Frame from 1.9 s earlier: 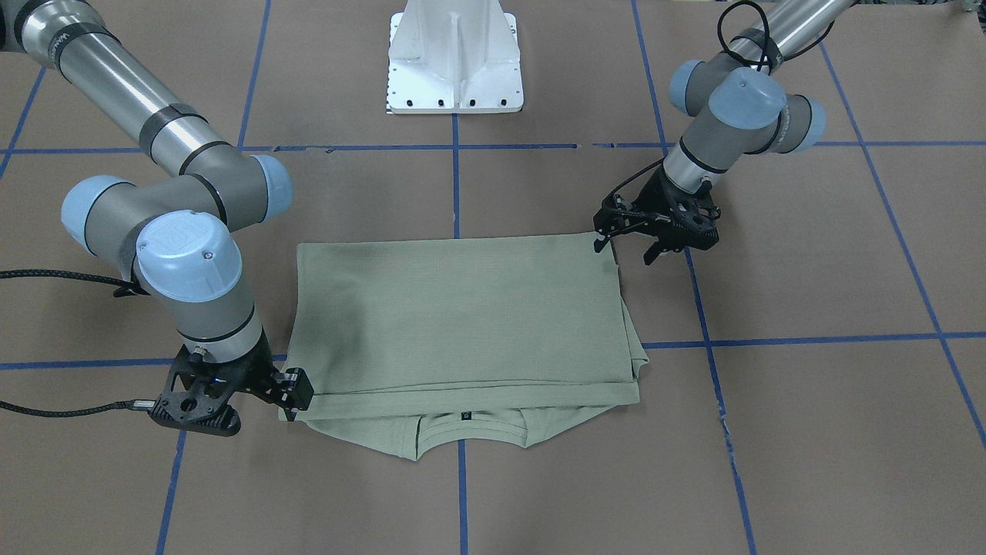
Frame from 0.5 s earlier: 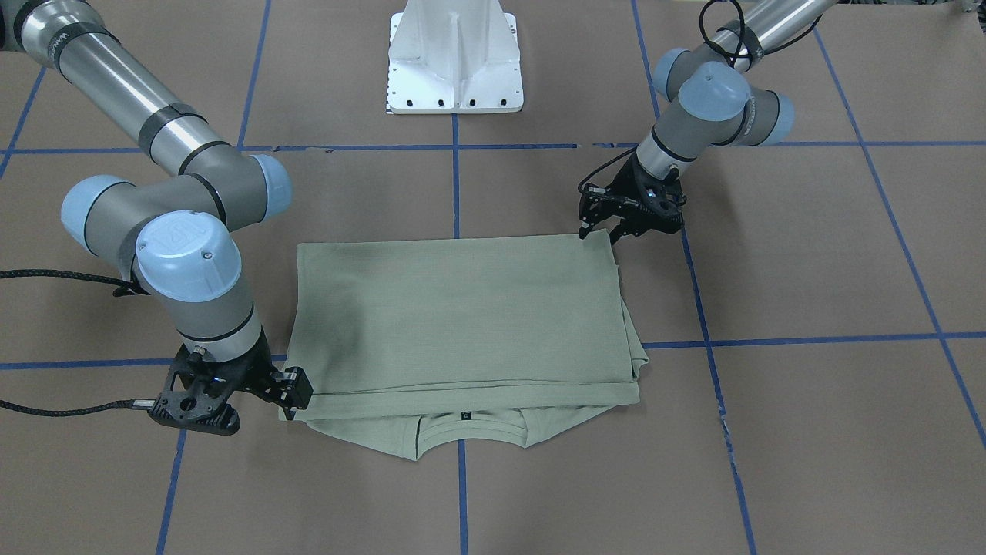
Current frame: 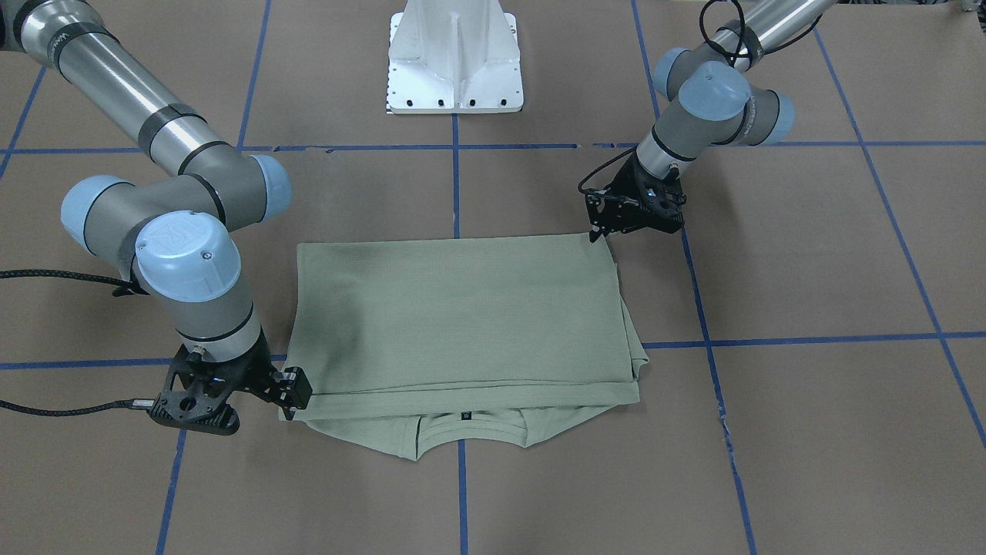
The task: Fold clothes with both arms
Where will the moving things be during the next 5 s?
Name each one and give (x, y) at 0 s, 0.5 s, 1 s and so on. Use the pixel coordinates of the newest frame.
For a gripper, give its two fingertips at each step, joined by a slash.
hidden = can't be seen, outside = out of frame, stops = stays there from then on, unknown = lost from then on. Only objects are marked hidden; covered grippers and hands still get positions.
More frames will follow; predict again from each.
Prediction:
green T-shirt: (464, 338) (477, 337) (524, 353) (573, 379) (592, 393) stops
robot's left gripper: (595, 242)/(590, 241) (620, 251)/(618, 250) (704, 328)/(702, 327) (764, 439)/(762, 439) (792, 487)/(778, 483) (825, 472)/(760, 450) (828, 463)/(762, 441) stops
robot's right gripper: (290, 414)/(227, 404) (290, 414)/(227, 404) (292, 413)/(229, 403) (302, 409)/(238, 400) (339, 401)/(276, 393) (446, 382)/(385, 380) (478, 382)/(425, 382) (477, 378)/(429, 378) (472, 380)/(434, 380) (469, 380)/(441, 380) (466, 379)/(449, 379)

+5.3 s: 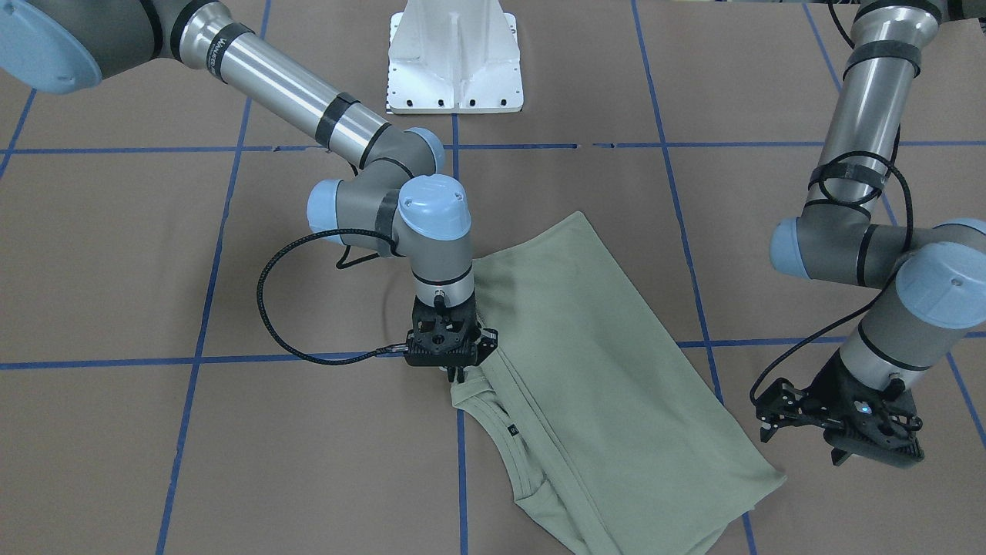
green T-shirt: (592, 393) (560, 377) (529, 362) (498, 345) (468, 328) (465, 327) (465, 327) (465, 327) (464, 326) stops
robot's right gripper: (463, 379)/(453, 379) (463, 359)/(462, 359) (410, 285)/(410, 285) (356, 235)/(356, 235) (359, 233)/(343, 233) (403, 250)/(349, 250) (418, 269)/(363, 268) (409, 261)/(357, 261) (393, 258)/(342, 259) (367, 257)/(315, 258) (342, 261)/(288, 261)

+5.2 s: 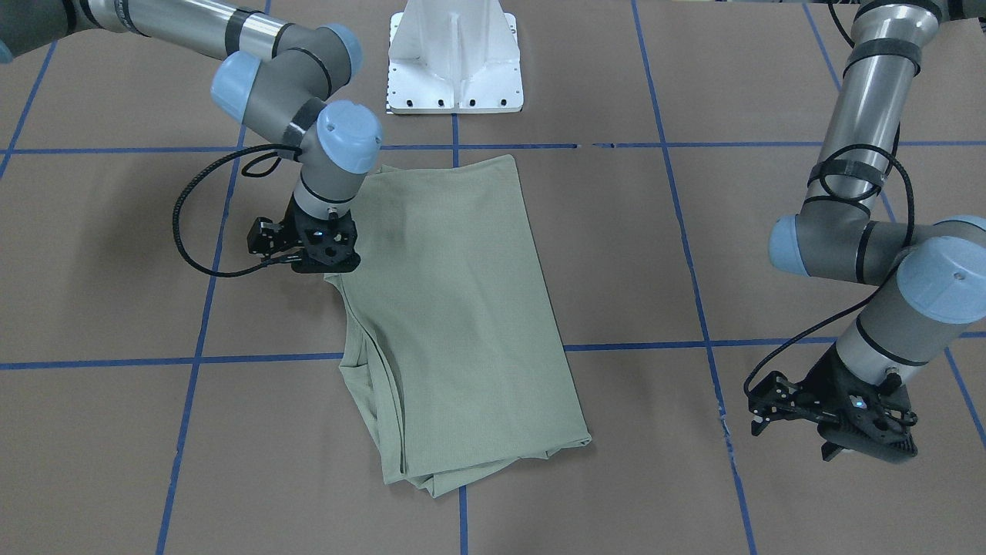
robot's left gripper: (819, 455)/(754, 431) (819, 455)/(754, 431) (814, 455)/(749, 431) (804, 448)/(740, 422) (803, 442)/(740, 414) (804, 439)/(741, 411) (788, 418)/(728, 391) (719, 328)/(670, 309) (617, 195)/(578, 182) (546, 153)/(511, 148) (517, 151)/(482, 150)
robot's right gripper: (321, 263)/(266, 263) (291, 269)/(233, 271) (360, 305)/(300, 311) (390, 345)/(330, 351) (380, 349)/(323, 355) (345, 356)/(286, 366) (305, 373)/(242, 383) (323, 330)/(265, 336) (303, 232)/(261, 233) (327, 212)/(289, 212) (330, 211)/(292, 210)

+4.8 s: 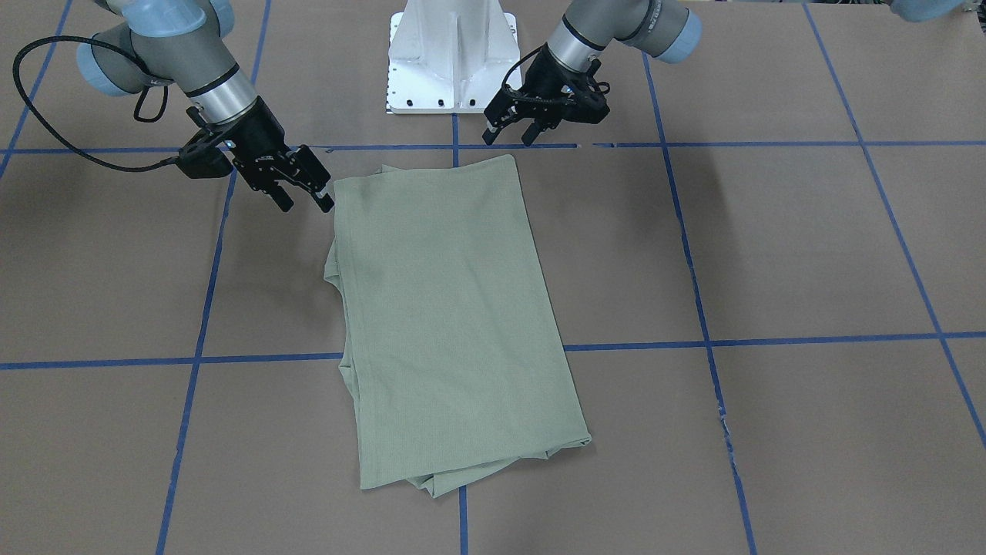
robot's left gripper: (523, 147)/(487, 145) (519, 160)/(484, 160) (519, 165)/(487, 167) (518, 166)/(486, 168) (518, 169)/(488, 171) (516, 169)/(487, 172) (506, 169)/(482, 170) (498, 171)/(486, 172) (487, 165)/(485, 165) (480, 157)/(479, 157) (478, 155)/(476, 155)
robot's right gripper: (329, 211)/(292, 211) (330, 210)/(293, 210) (330, 210)/(293, 210) (330, 210)/(293, 210) (330, 210)/(293, 210) (330, 210)/(293, 210) (330, 210)/(293, 210) (334, 207)/(298, 205) (362, 188)/(330, 173) (391, 187)/(358, 169) (387, 196)/(355, 177)

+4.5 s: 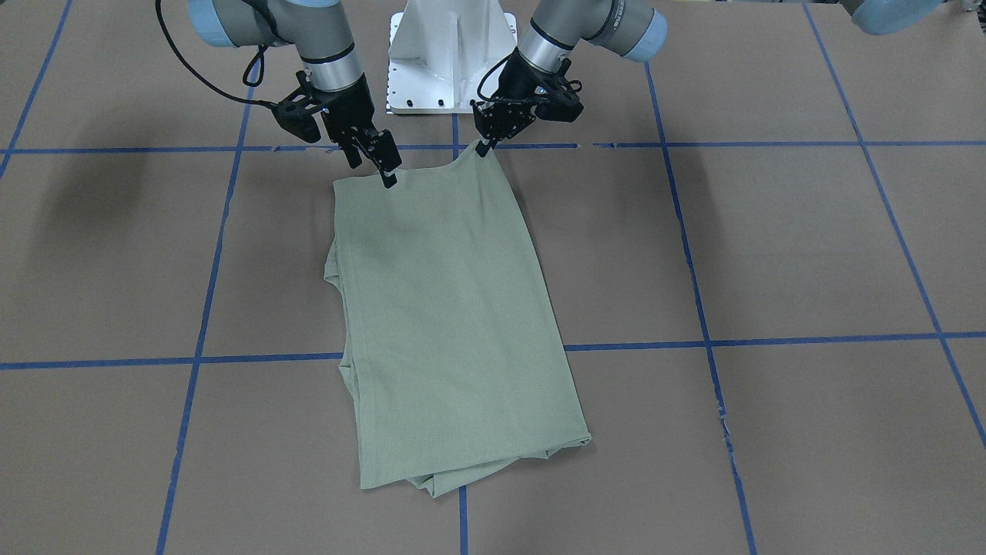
green T-shirt: (450, 324) (450, 324) (450, 324) (450, 324) (449, 319) (448, 297) (446, 275) (446, 266) (446, 272) (447, 278) (448, 285)
robot's left gripper: (480, 157)/(479, 157) (478, 155)/(477, 155) (478, 154)/(476, 154) (478, 154)/(477, 154) (478, 155)/(477, 155) (478, 154)/(476, 154) (474, 126)/(472, 126) (489, 57)/(487, 57) (501, 127)/(499, 127) (523, 219)/(520, 219) (534, 270)/(532, 270)
robot's right gripper: (391, 186)/(358, 168) (387, 196)/(355, 176) (384, 198)/(352, 178) (382, 201)/(351, 182) (378, 205)/(358, 190) (377, 202)/(376, 200) (379, 172)/(378, 170) (376, 84)/(375, 82) (388, 140)/(386, 139) (388, 218)/(385, 217) (406, 291)/(404, 290)

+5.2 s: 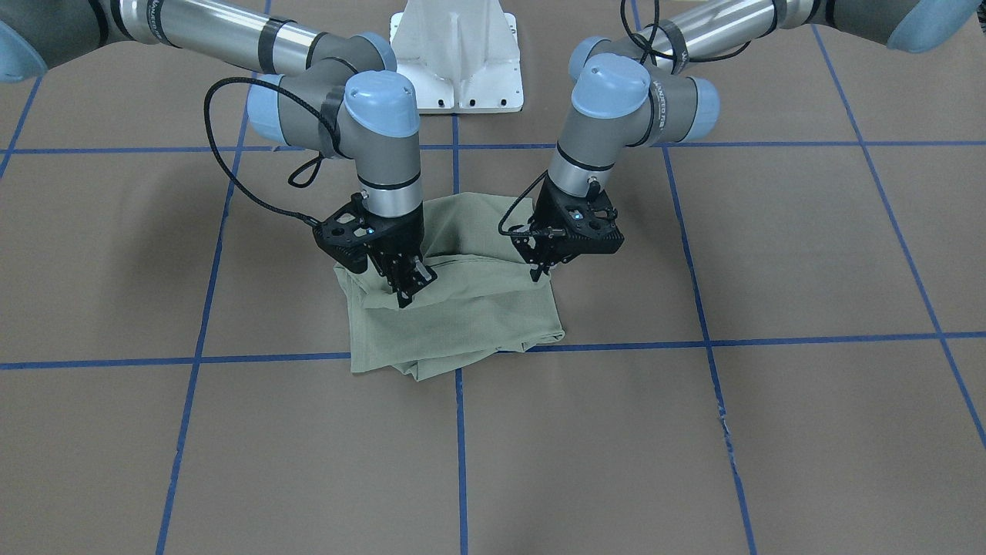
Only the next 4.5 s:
green T-shirt: (448, 287) (449, 292) (450, 298) (451, 304) stops
robot's left gripper: (537, 280)/(535, 280) (548, 305)/(546, 305) (555, 310)/(548, 310) (592, 312)/(545, 307) (629, 319)/(573, 309) (631, 319)/(574, 309) (630, 318)/(573, 308) (602, 303)/(547, 296) (563, 297)/(511, 292) (560, 332)/(507, 333)
robot's right gripper: (404, 306)/(402, 304) (395, 327)/(392, 325) (388, 335)/(384, 333) (419, 324)/(379, 307) (452, 276)/(399, 266) (443, 303)/(389, 297) (400, 382)/(343, 371) (341, 448)/(274, 439) stops

